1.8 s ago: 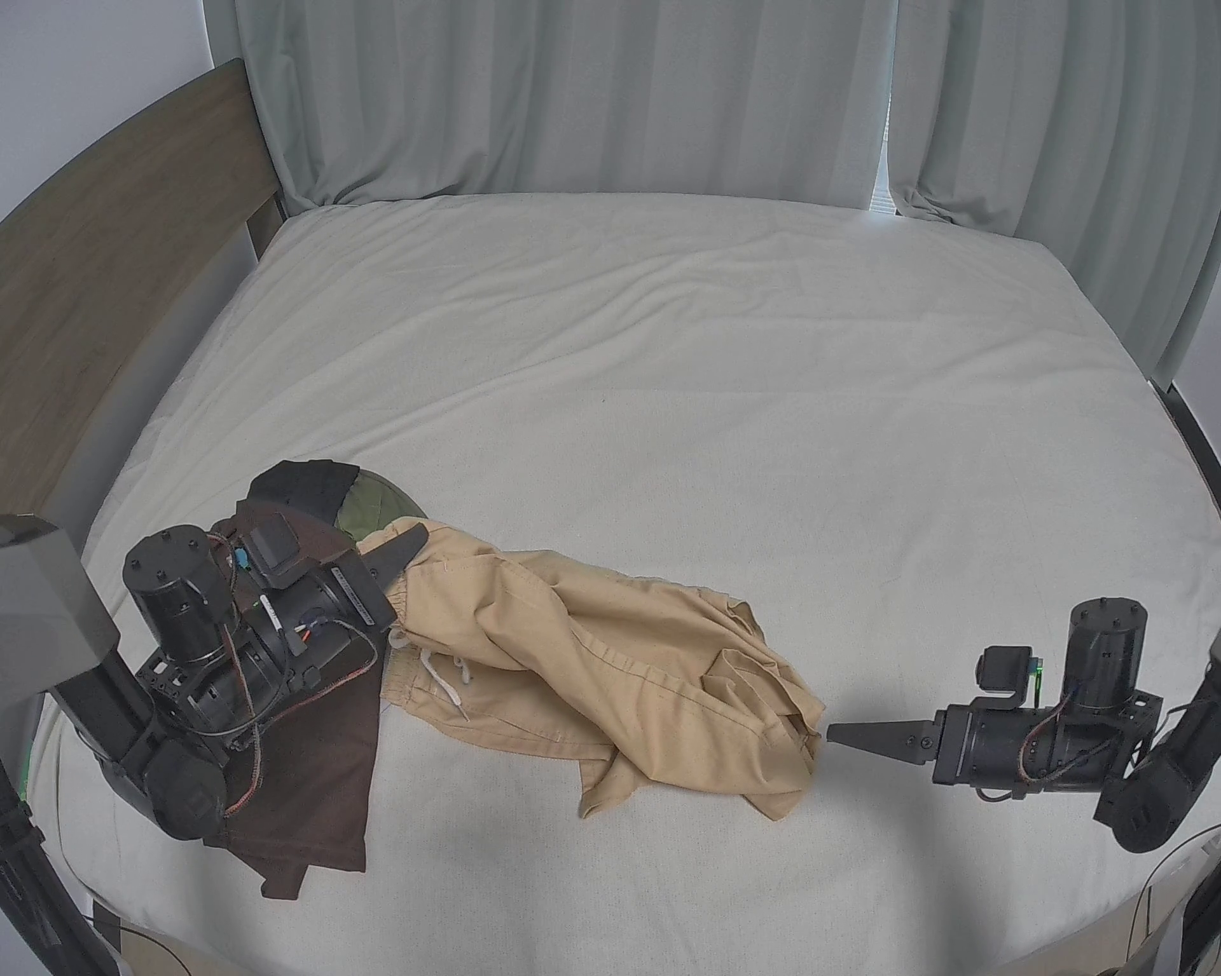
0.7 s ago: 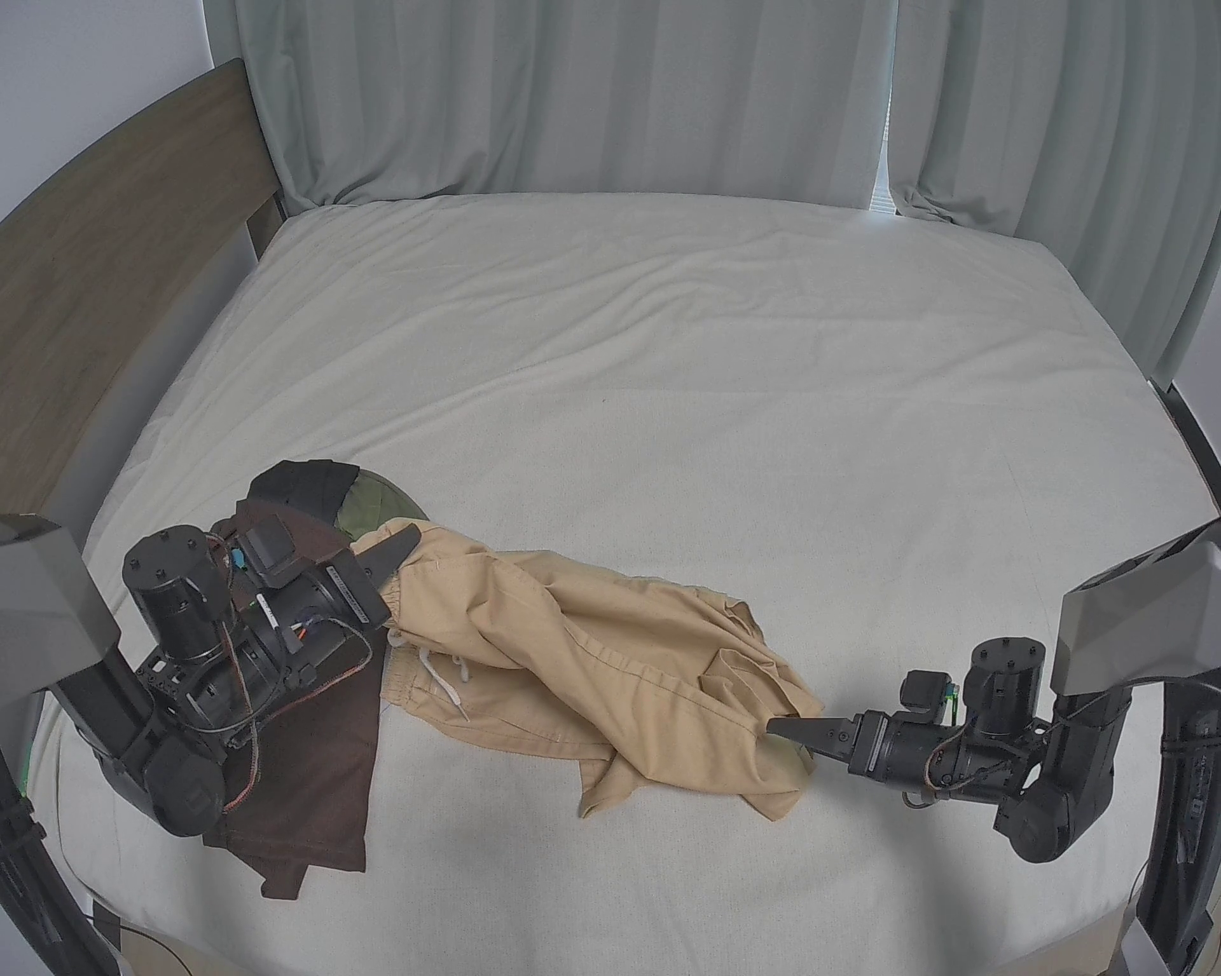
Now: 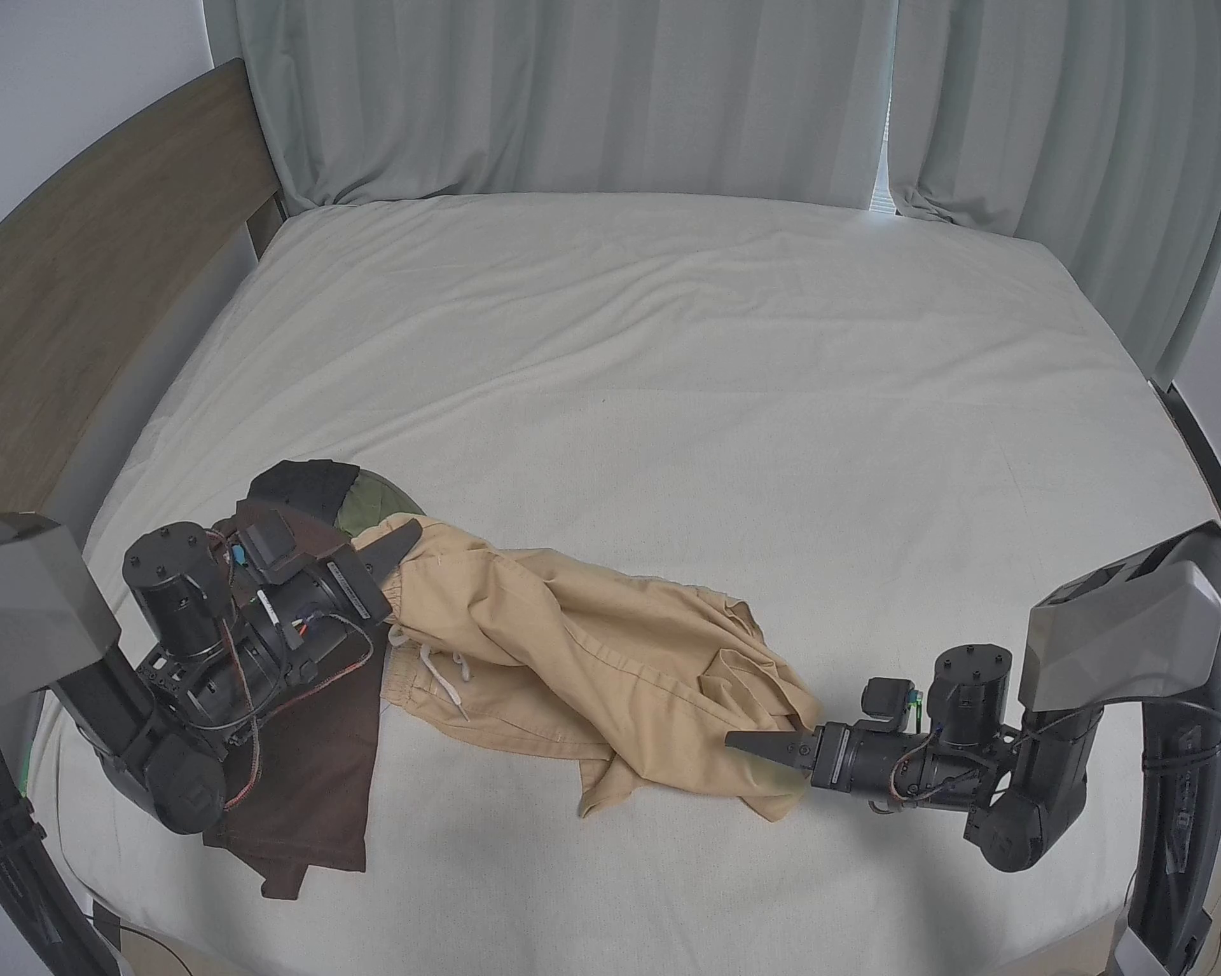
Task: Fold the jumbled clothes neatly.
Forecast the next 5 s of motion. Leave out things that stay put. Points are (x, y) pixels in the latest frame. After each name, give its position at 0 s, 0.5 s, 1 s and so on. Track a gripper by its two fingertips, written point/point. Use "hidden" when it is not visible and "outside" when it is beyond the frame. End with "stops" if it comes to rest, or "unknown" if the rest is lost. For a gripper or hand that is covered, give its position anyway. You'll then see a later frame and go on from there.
robot's left gripper: (411, 526)/(415, 524) (414, 530)/(418, 528) (418, 534)/(422, 532) (421, 544)/(425, 542) (422, 545)/(426, 544) stops
robot's right gripper: (731, 733)/(777, 746) (759, 737)/(762, 738) (759, 742)/(761, 742) (782, 723)/(784, 724) (758, 733)/(795, 739) (726, 749)/(772, 751) (745, 745)/(748, 745) (798, 690)/(799, 691) (841, 679)/(841, 680) (790, 720)/(807, 746) (763, 762)/(794, 768)

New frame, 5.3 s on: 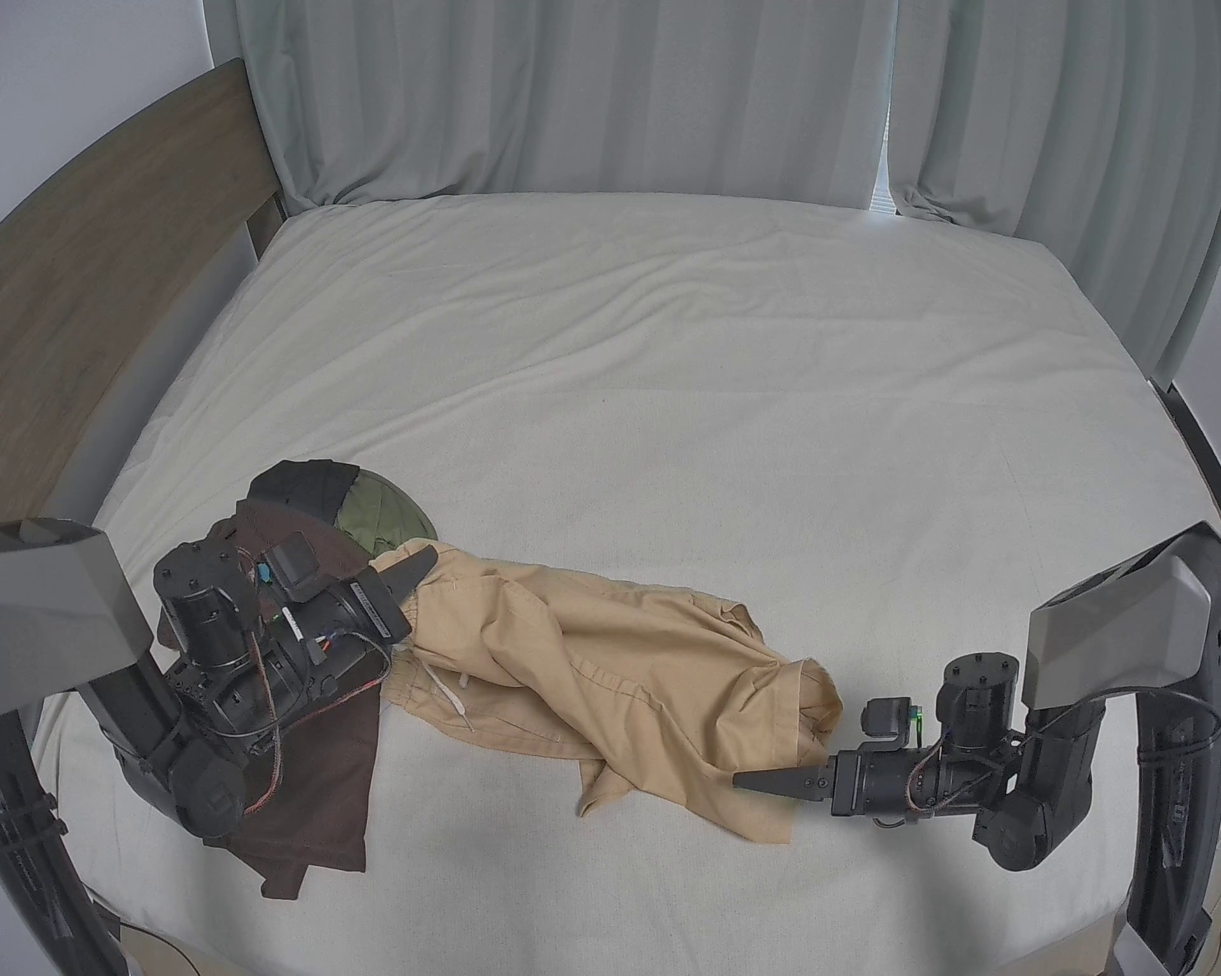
tan drawstring shorts: (603, 679) (603, 679) (603, 679) (603, 678) (603, 672) (600, 657) (603, 642) (609, 629) (614, 616) (620, 602) (622, 595)
robot's left gripper: (427, 552)/(431, 551) (427, 552)/(432, 551) (428, 551)/(432, 550) (430, 550)/(434, 549) (443, 558)/(446, 557) (394, 524)/(398, 524) (388, 489)/(391, 489) (380, 495)/(384, 495) (375, 485)/(378, 485) (364, 482)/(368, 481) (363, 488)/(366, 488)
robot's right gripper: (735, 774)/(768, 774) (719, 778)/(753, 772) (717, 788)/(748, 781) (740, 779)/(741, 779) (806, 686)/(807, 686) (840, 604)/(840, 604) (864, 561)/(864, 561) (894, 511)/(895, 511) (909, 492)/(909, 492) (929, 472)/(929, 473) (939, 466)/(939, 467)

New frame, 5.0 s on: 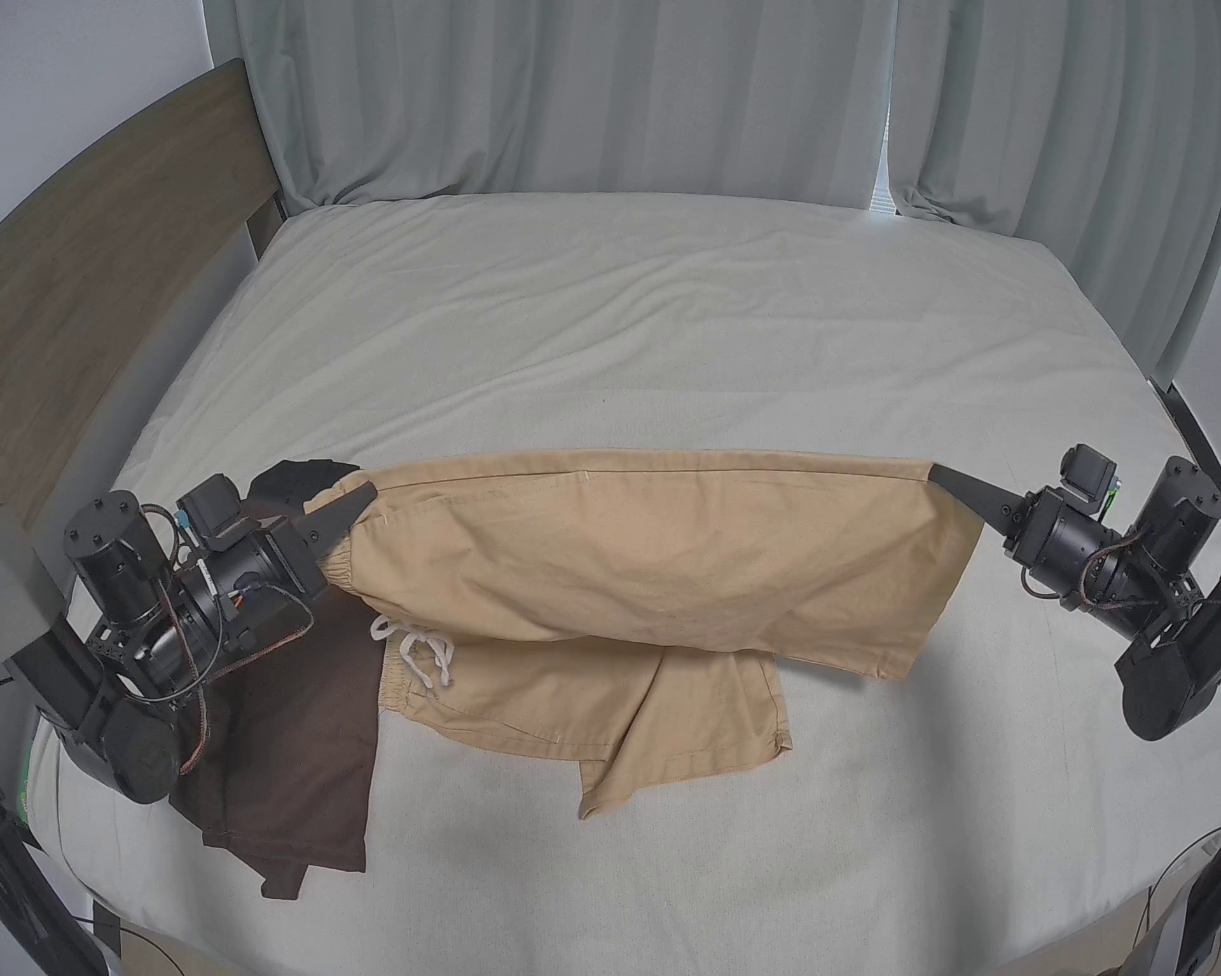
tan drawstring shorts: (622, 595) (622, 597) (622, 581) (620, 573) (619, 566) (616, 559) (614, 562) (612, 564) (608, 578) (601, 598) (601, 605)
robot's left gripper: (363, 488)/(366, 488) (361, 487)/(364, 486) (361, 458)/(364, 457) (369, 437)/(373, 436) (375, 417)/(378, 416) (391, 399)/(394, 397) (401, 398)/(404, 396) (404, 399)/(407, 397) (405, 399)/(408, 397) (400, 449)/(440, 417) (387, 510)/(428, 475)
robot's right gripper: (939, 466)/(939, 467) (941, 464)/(942, 464) (925, 435)/(925, 436) (903, 415)/(904, 416) (890, 392)/(891, 393) (871, 388)/(872, 389) (858, 402)/(859, 402) (850, 406)/(851, 407) (838, 400)/(842, 402) (827, 391)/(848, 406) (840, 455)/(865, 468)

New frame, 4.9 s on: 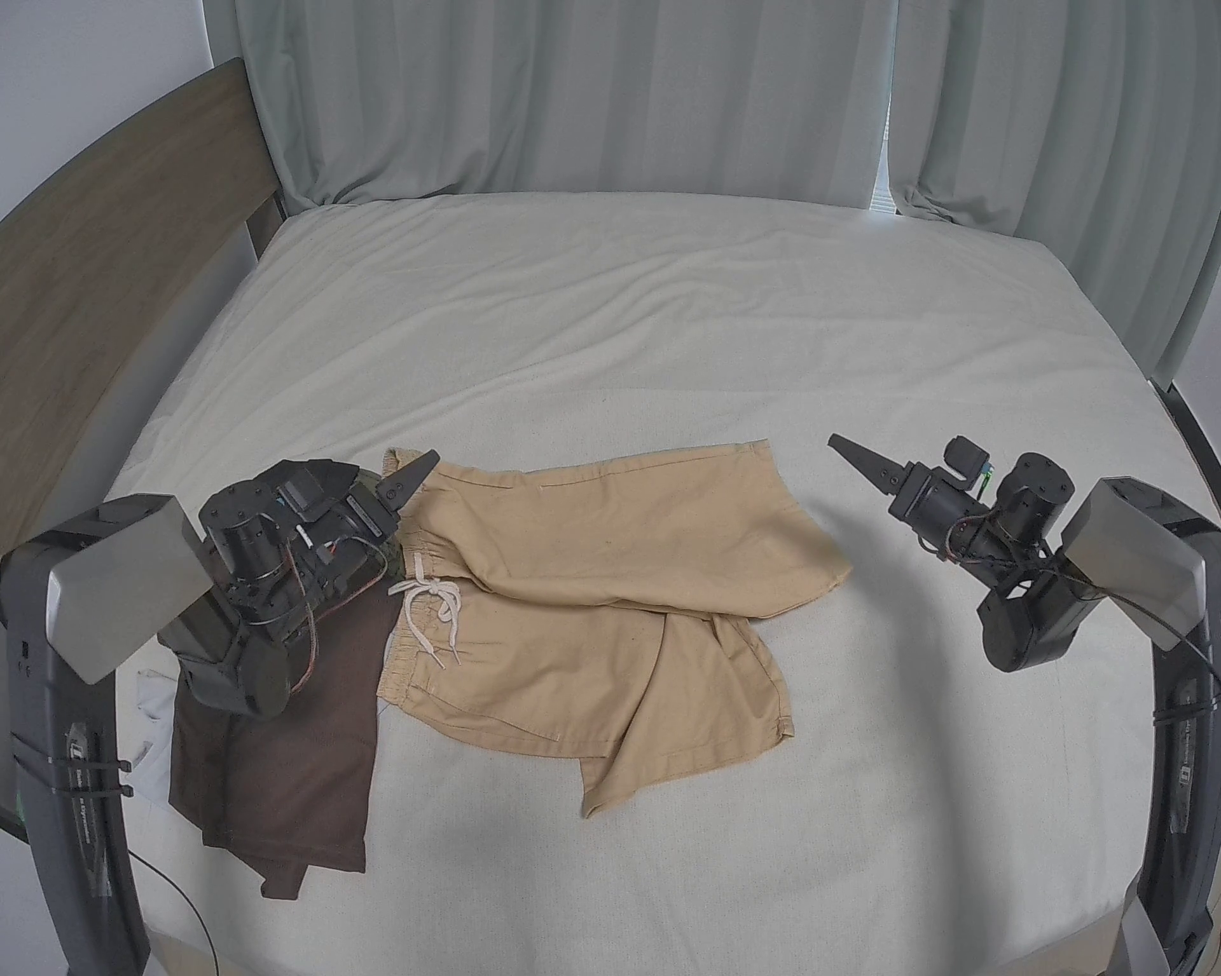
robot's left gripper: (391, 494)/(432, 460) (349, 547)/(390, 525) (320, 564)/(365, 556) (322, 583)/(372, 590) (324, 600)/(376, 610) (328, 614)/(380, 624) stops
robot's right gripper: (837, 441)/(861, 454) (855, 512)/(884, 520) (842, 609)/(877, 603) (833, 637)/(871, 625) (816, 647)/(860, 638) (784, 682)/(829, 676) (764, 718)/(810, 711) (744, 727)/(789, 720) (778, 724)/(781, 723) (824, 670)/(826, 670) (829, 624)/(831, 624)

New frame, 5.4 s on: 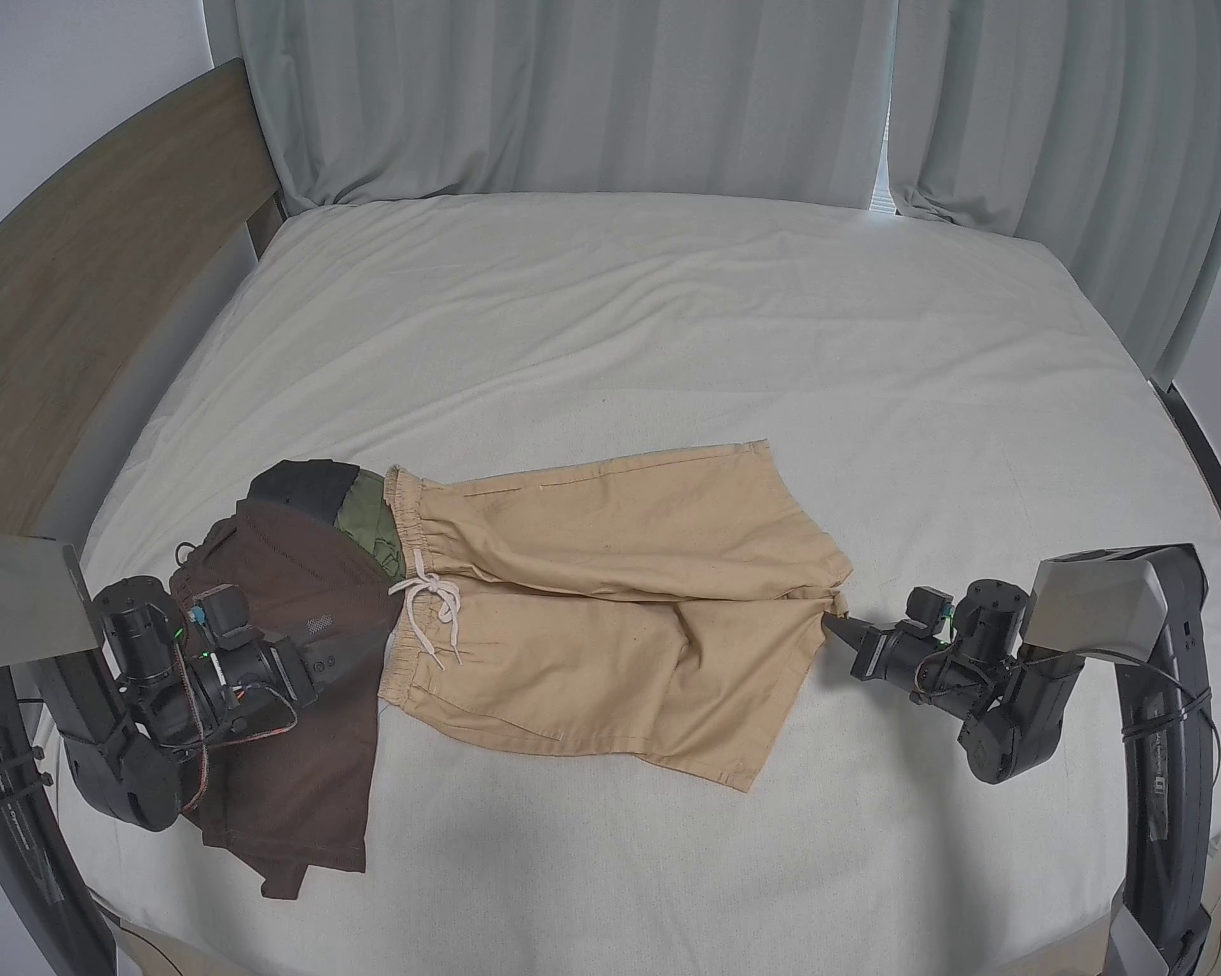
robot's left gripper: (328, 615)/(379, 625) (328, 615)/(380, 624) (330, 615)/(381, 625) (330, 614)/(381, 624) (331, 616)/(382, 626) (332, 620)/(383, 629) (335, 632)/(386, 642) (342, 665)/(391, 674) (361, 686)/(410, 692) (376, 695)/(426, 701) (389, 685)/(441, 691)
robot's right gripper: (828, 613)/(830, 613) (789, 657)/(838, 651) (752, 713)/(802, 705) (733, 725)/(775, 719) (781, 731)/(783, 731) (835, 719)/(837, 719) (815, 720)/(854, 713) (809, 718)/(856, 703) stops

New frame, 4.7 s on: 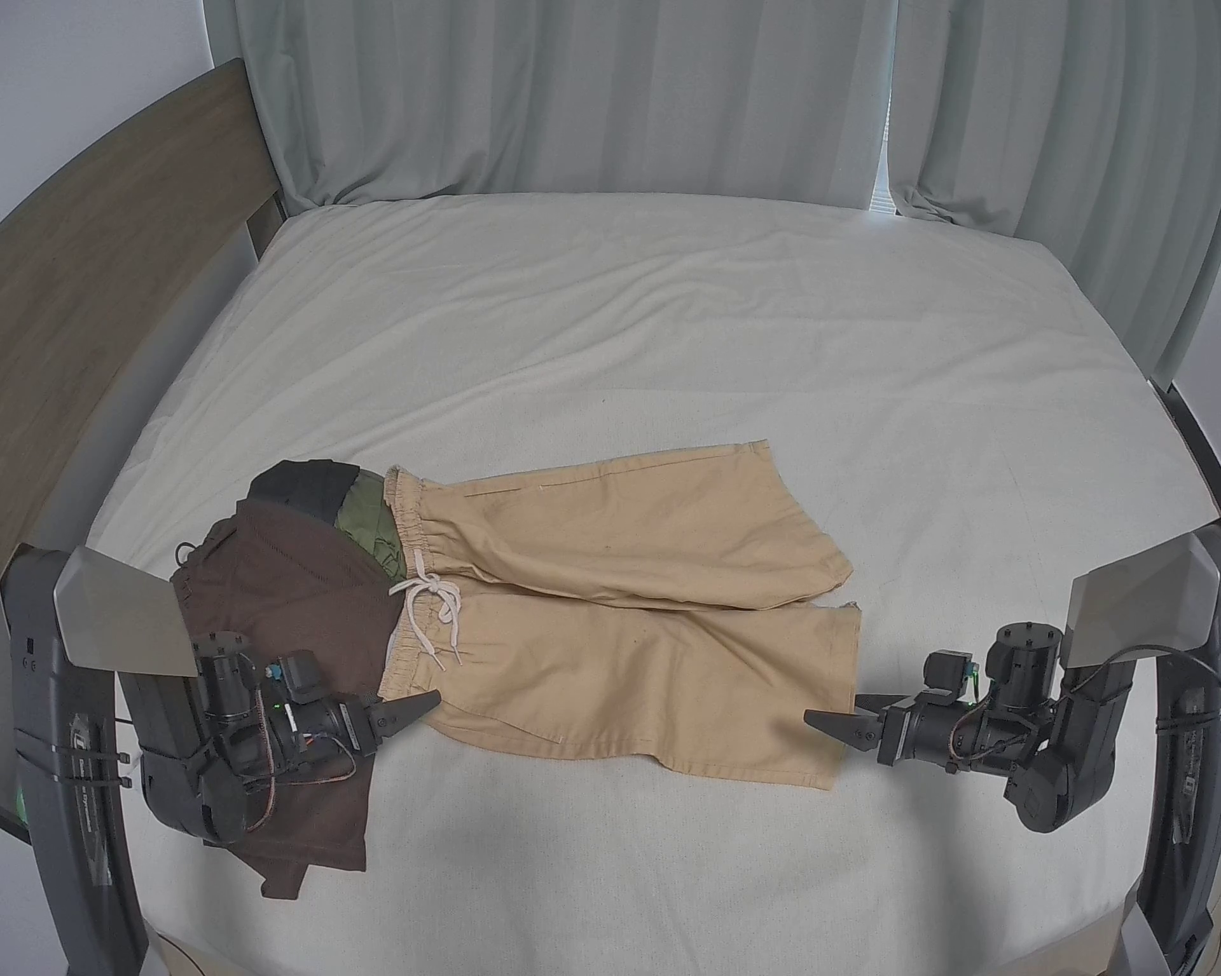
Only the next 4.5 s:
robot's left gripper: (383, 687)/(434, 693) (392, 686)/(443, 692) (406, 681)/(419, 682) stops
robot's right gripper: (809, 710)/(856, 694) (808, 708)/(855, 692) (806, 710)/(853, 694) (806, 746)/(854, 722) (786, 783)/(834, 754) (785, 789)/(831, 761) (786, 796)/(831, 768) (786, 795)/(831, 767) (794, 790)/(826, 770) (810, 776)/(813, 774)

